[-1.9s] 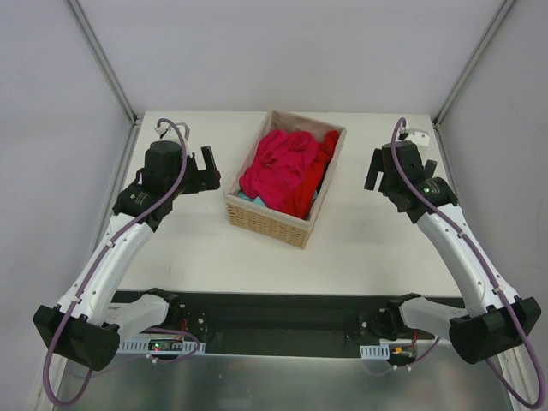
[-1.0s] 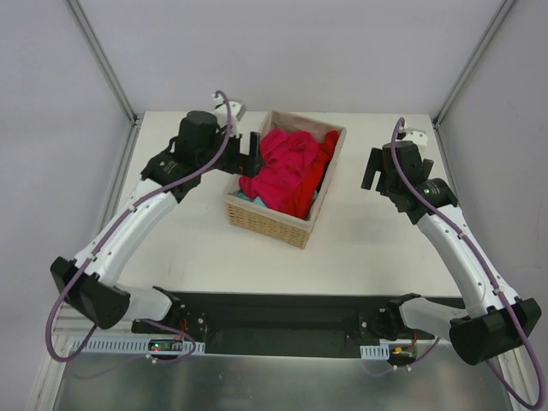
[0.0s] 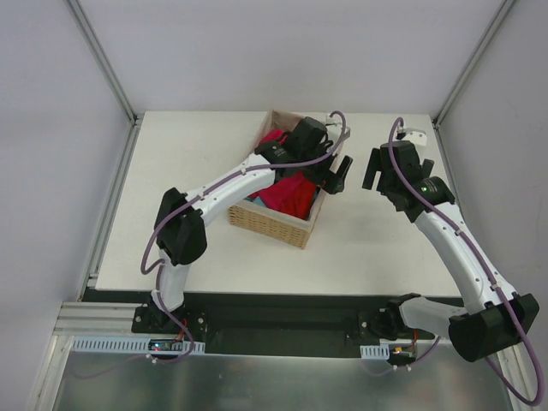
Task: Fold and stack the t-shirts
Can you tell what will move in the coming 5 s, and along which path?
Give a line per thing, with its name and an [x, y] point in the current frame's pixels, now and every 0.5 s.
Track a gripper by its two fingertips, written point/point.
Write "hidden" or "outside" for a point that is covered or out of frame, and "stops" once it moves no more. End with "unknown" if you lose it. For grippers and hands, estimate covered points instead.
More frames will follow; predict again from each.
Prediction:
wicker basket with cloth liner: [285, 178] [285, 170] [247, 163] [194, 172] [165, 175] [158, 174] stops
magenta t-shirt: [279, 166] [274, 156] [235, 149] [181, 159] [154, 162] [151, 163] [154, 164] [157, 165] [157, 165] [157, 165] [164, 164]
red t-shirt: [307, 178] [298, 177] [259, 170] [212, 170] [184, 170] [178, 169] stops
robot's left gripper: [320, 173]/[344, 189] [317, 189]/[318, 190] [268, 176]/[270, 177] [213, 170]/[215, 170] [202, 175]/[204, 175] [196, 171]/[198, 171] [175, 159]/[205, 159] [138, 155]/[172, 150] [131, 174]/[159, 167] [145, 180]/[147, 179] [145, 164]/[145, 164]
robot's right gripper: [375, 179]/[408, 186] [376, 179]/[409, 187] [373, 180]/[406, 187] [370, 183]/[402, 190] [365, 183]/[397, 190] [364, 183]/[396, 190] [363, 183]/[396, 190] [359, 184]/[391, 190] [357, 186]/[389, 191] stops

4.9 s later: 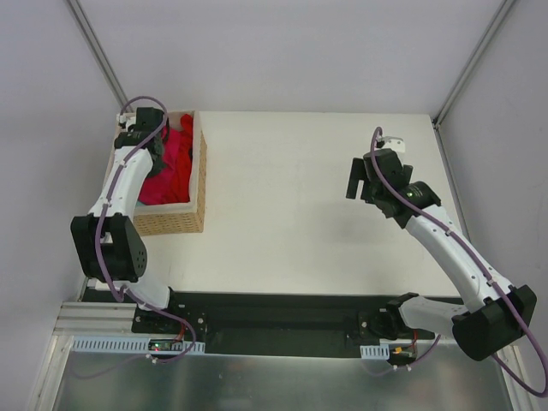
magenta t-shirt: [157, 165] [197, 160] [231, 159] [239, 181] [244, 194] [244, 194] [244, 194] [245, 194] [248, 193] [257, 190] [266, 186]
red t-shirt: [179, 165] [169, 164] [160, 163] [161, 163] hidden [162, 164] [162, 164] hidden hidden hidden hidden
robot's left gripper: [145, 176]/[146, 176] [231, 63]/[231, 63] [384, 158]/[384, 159] [364, 195]/[383, 204] [249, 112]/[284, 114] [196, 166]/[231, 166] [187, 165]/[223, 164] [186, 165]/[222, 163] [181, 166]/[218, 164] stops
robot's right gripper: [355, 188]/[387, 192] [351, 189]/[383, 193] [379, 187]/[412, 198] [390, 196]/[423, 208] [353, 195]/[385, 199] [304, 204]/[331, 198] [279, 194]/[304, 188] [281, 193]/[305, 189] [296, 191]/[297, 191] [302, 196]/[302, 196] [363, 147]/[363, 147]

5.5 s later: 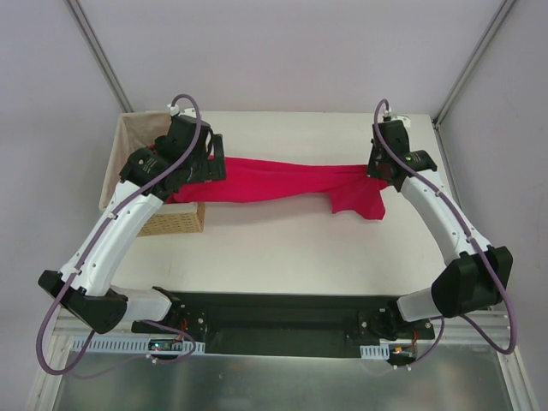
magenta t-shirt: [276, 182] [300, 201] [319, 207] [329, 207] stops
robot's left gripper: [182, 172]/[218, 170] [180, 171]/[217, 169] [182, 175]/[218, 173] [183, 171]/[219, 169] [183, 161]/[216, 159] [189, 162]/[220, 161] [193, 143]/[222, 143] [183, 147]/[212, 146] [166, 186]/[199, 179] [179, 200]/[208, 195] [195, 198]/[197, 197]
robot's right gripper: [379, 170]/[379, 170] [397, 169]/[397, 169] [408, 174]/[408, 174] [420, 173]/[420, 173] [409, 163]/[436, 176] [394, 160]/[425, 172] [381, 177]/[412, 185] [378, 177]/[409, 184] [364, 182]/[395, 186] [367, 185]/[399, 189] [367, 186]/[399, 190]

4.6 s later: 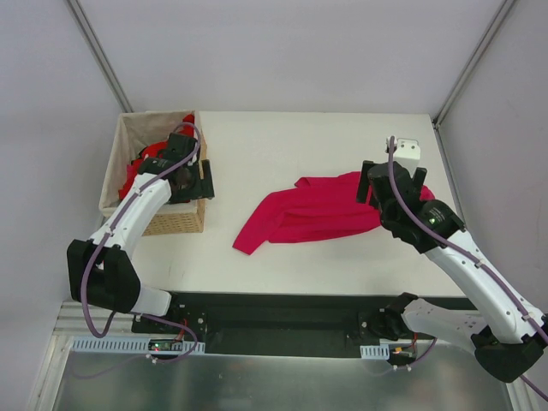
wicker basket with cloth liner: [155, 174] [155, 171] [146, 157] [139, 145] [138, 138] [138, 134] stops
red t-shirt: [162, 164] [160, 162] [150, 150] [143, 140] [142, 131] [143, 126] stops
robot's left gripper: [185, 200]/[210, 197] [193, 197]/[195, 197] [181, 180]/[183, 180] [175, 164]/[176, 164] [173, 152]/[175, 152] [158, 148]/[186, 148] [134, 115]/[168, 113] [192, 164]/[223, 168] [222, 210]/[248, 213] [227, 221]/[254, 220] [228, 237]/[255, 233]
robot's right gripper: [368, 185]/[400, 189] [366, 187]/[398, 191] [362, 186]/[393, 189] [354, 184]/[385, 186] [348, 184]/[378, 185] [345, 185]/[374, 185] [344, 188]/[374, 187] [350, 197]/[381, 196] [374, 186]/[406, 188] [390, 189]/[414, 192] [388, 193]/[421, 198]

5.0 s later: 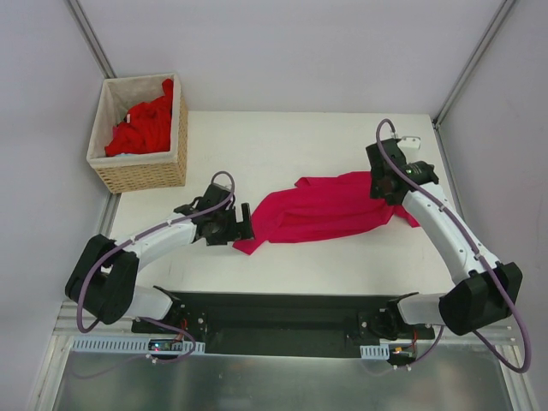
magenta t-shirt: [331, 207] [331, 207] [331, 207] [327, 208] [313, 203] [286, 195] [272, 193] [271, 196] [271, 197] [284, 195] [288, 204]
robot's left gripper: [228, 241]/[254, 237] [233, 245]/[249, 241] [240, 241]/[244, 240] [237, 214]/[238, 214] [228, 177]/[229, 177] [223, 119]/[224, 119] [224, 145]/[225, 144] [221, 153]/[222, 153] [219, 156]/[220, 156] [211, 154]/[212, 154] [180, 159]/[181, 159]
robot's right gripper: [388, 194]/[421, 198] [386, 197]/[418, 202] [386, 197]/[418, 201] [385, 194]/[417, 198] [371, 161]/[405, 164] [362, 165]/[395, 167] [346, 188]/[375, 188] [325, 197]/[352, 194] [328, 197]/[334, 197] [345, 178]/[345, 178] [382, 157]/[382, 157]

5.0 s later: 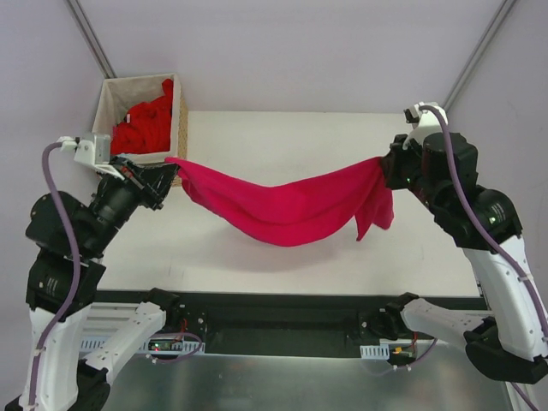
magenta t-shirt: [288, 205] [288, 214] [299, 223] [307, 233] [305, 240] [303, 247] [303, 236] [302, 223] stops
robot's left gripper: [178, 160]/[179, 160] [174, 160]/[175, 160] [185, 176]/[186, 176] [155, 195]/[156, 196] [215, 202]/[216, 202] [224, 193]/[224, 193] [225, 158]/[226, 158] [207, 153]/[233, 145] [220, 239]/[241, 231] [236, 269]/[252, 262] [251, 278]/[264, 270]
robot's right gripper: [383, 160]/[383, 160] [395, 172]/[395, 172] [406, 184]/[406, 184] [422, 183]/[422, 183] [374, 203]/[374, 203] [365, 188]/[365, 188] [367, 160]/[367, 160] [357, 154]/[385, 156] [362, 175]/[396, 177] [369, 189]/[403, 191] [369, 190]/[404, 192]

